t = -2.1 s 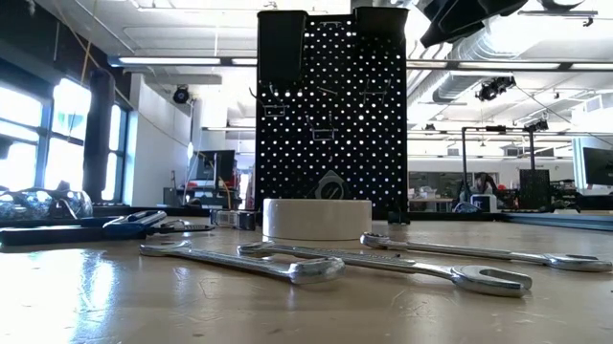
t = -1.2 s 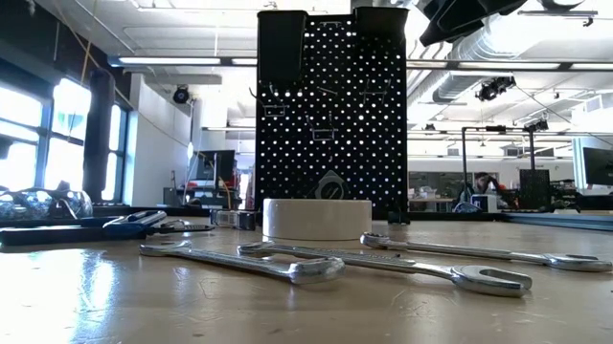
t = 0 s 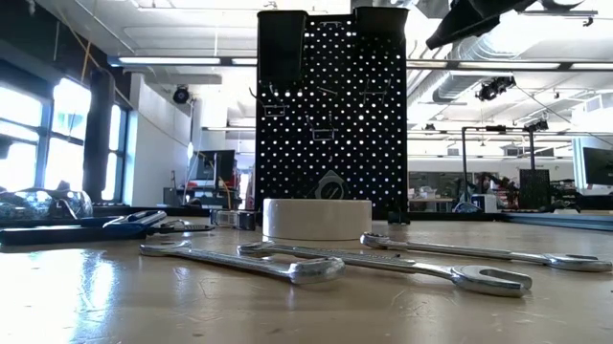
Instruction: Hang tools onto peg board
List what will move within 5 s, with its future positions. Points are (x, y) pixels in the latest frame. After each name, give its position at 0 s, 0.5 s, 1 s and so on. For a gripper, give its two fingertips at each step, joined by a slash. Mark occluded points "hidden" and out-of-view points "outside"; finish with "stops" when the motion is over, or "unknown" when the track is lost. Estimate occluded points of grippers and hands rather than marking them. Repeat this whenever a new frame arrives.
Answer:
robot's left gripper: outside outside outside outside outside (355, 3)/(358, 2) (355, 7)/(358, 6) (358, 10)/(361, 10) (358, 8)/(362, 8) stops
robot's right gripper: (438, 35)/(430, 44) (428, 32)/(424, 41) (422, 45)/(419, 52) (409, 56)/(408, 62) (404, 54)/(405, 60) (402, 52)/(403, 58) stops

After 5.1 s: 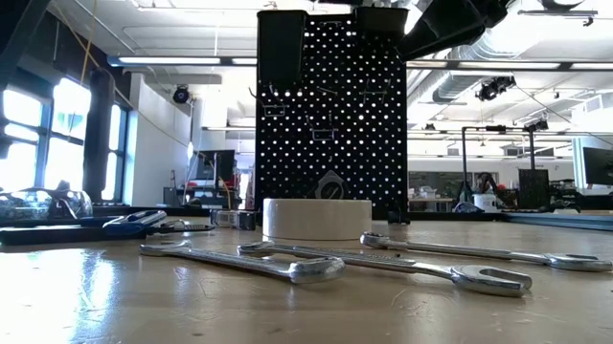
large silver combination wrench: (385, 267) (385, 267) (385, 267) (385, 267) (385, 267) (385, 267) (388, 267) (392, 263) (389, 253) (386, 243) (377, 220)
small silver combination wrench: (242, 262) (242, 262) (242, 262) (242, 262) (242, 262) (242, 262) (258, 262) (280, 262) (277, 260) stops
white tape roll: (317, 220) (317, 220) (317, 220) (317, 220) (317, 220) (317, 220) (321, 219) (328, 219) (331, 219) stops
robot's left gripper: outside outside outside (237, 117)/(221, 113) (239, 166)/(215, 163) (261, 215)/(223, 223) (295, 247)/(259, 262) (298, 261)/(278, 269) (290, 259)/(266, 266) (298, 243)/(278, 250) (300, 233)/(281, 226)
robot's right gripper: (400, 52)/(402, 57) (413, 54)/(412, 60) (440, 37)/(430, 49) (460, 138)/(445, 142) (398, 119)/(385, 131) (316, 149)/(313, 162) (323, 202)/(325, 204) (338, 270)/(342, 259) (358, 278)/(358, 276) (343, 237)/(342, 235) (324, 195)/(324, 193)

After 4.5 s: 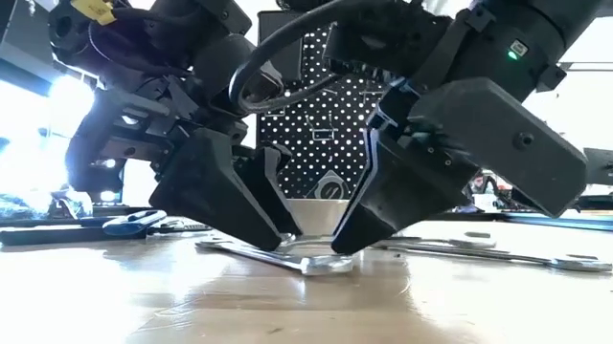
large silver combination wrench: (386, 243) (377, 220) (368, 197) (359, 174) (353, 163) (346, 153) (332, 97) (325, 35) hidden hidden hidden
robot's left gripper: (298, 243)/(278, 250) (300, 233)/(281, 226) (299, 202)/(284, 188) (289, 183)/(285, 179) (284, 178)/(282, 175) (281, 168)/(279, 166) (281, 88)/(279, 89) (265, 45)/(264, 47) outside outside outside
robot's right gripper: (343, 237)/(342, 235) (324, 195)/(324, 193) (328, 194)/(328, 191) (324, 169)/(324, 168) (340, 161)/(340, 161) (379, 89)/(379, 88) outside/(385, 10) outside outside outside outside

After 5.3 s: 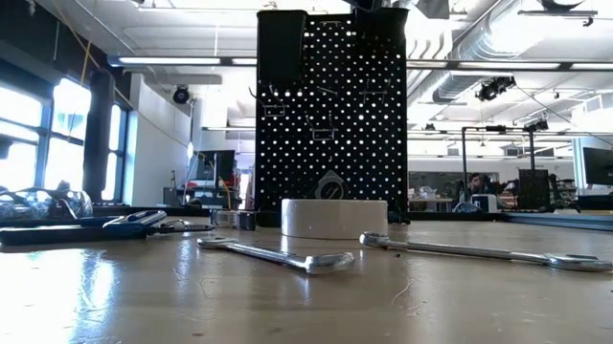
large silver combination wrench: hidden hidden hidden hidden hidden hidden hidden hidden hidden (428, 77) (411, 103)
robot's left gripper: outside outside outside outside outside (269, 9)/(266, 10) (277, 47)/(274, 47) (278, 47)/(273, 44) (284, 53)/(279, 48) (293, 84)/(289, 80) (291, 87)/(286, 83)
robot's right gripper: outside outside outside outside outside outside outside outside (450, 45)/(450, 45) (412, 82)/(412, 82) (397, 108)/(397, 109)

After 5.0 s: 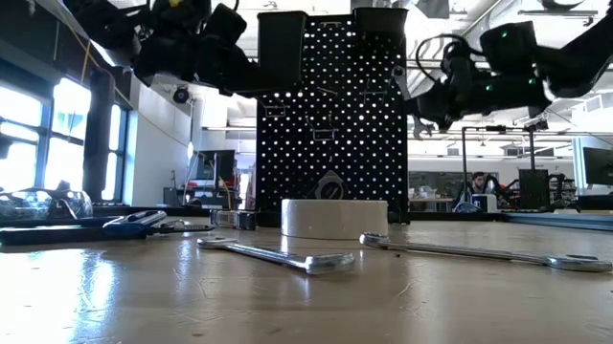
large silver combination wrench: (411, 103) (397, 106) (394, 106) (400, 99) (405, 106) (404, 114) (398, 118) (395, 120) (390, 120) stops
robot's left gripper: (291, 87)/(286, 83) (291, 87)/(286, 83) (290, 89)/(286, 85) (289, 94)/(284, 90) (290, 91)/(285, 87) (290, 89)/(286, 85) (290, 91)/(286, 87) (285, 106)/(280, 103) (263, 139)/(250, 135) (233, 150)/(206, 141) (233, 190)/(195, 188)
robot's right gripper: (397, 108)/(397, 109) (384, 109)/(384, 109) (380, 108)/(380, 108) (392, 99)/(392, 100) (394, 110)/(394, 110) (392, 121)/(392, 121) (389, 121)/(390, 122) (389, 119)/(391, 124) (404, 96)/(408, 103) (409, 71)/(406, 82) (433, 56)/(422, 72)

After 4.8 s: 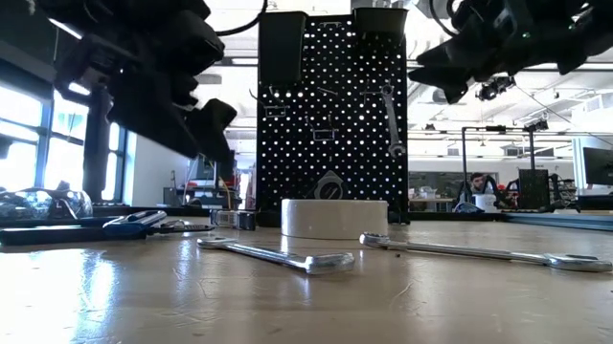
small silver combination wrench: (275, 256) (275, 256) (275, 256) (275, 256) (275, 256) (275, 256) (275, 256) (275, 256) (294, 249) (321, 245) (335, 247)
robot's left gripper: (229, 164)/(197, 159) (235, 219)/(192, 222) (230, 227)/(207, 231) (213, 229)/(206, 230) (211, 228)/(204, 230) (189, 212)/(179, 213) (199, 203)/(168, 207) (229, 194)/(194, 200) (235, 197)/(197, 203) (289, 243)/(256, 256) (310, 177)/(284, 193)
robot's right gripper: (419, 60)/(411, 74) (458, 68)/(445, 88) (446, 74)/(429, 97) (395, 82)/(371, 114) (371, 59)/(349, 105) outside/(361, 61) (330, 131)/(323, 152) (334, 202)/(331, 208) (348, 261)/(346, 261) (351, 268)/(350, 268) (360, 277)/(360, 277)

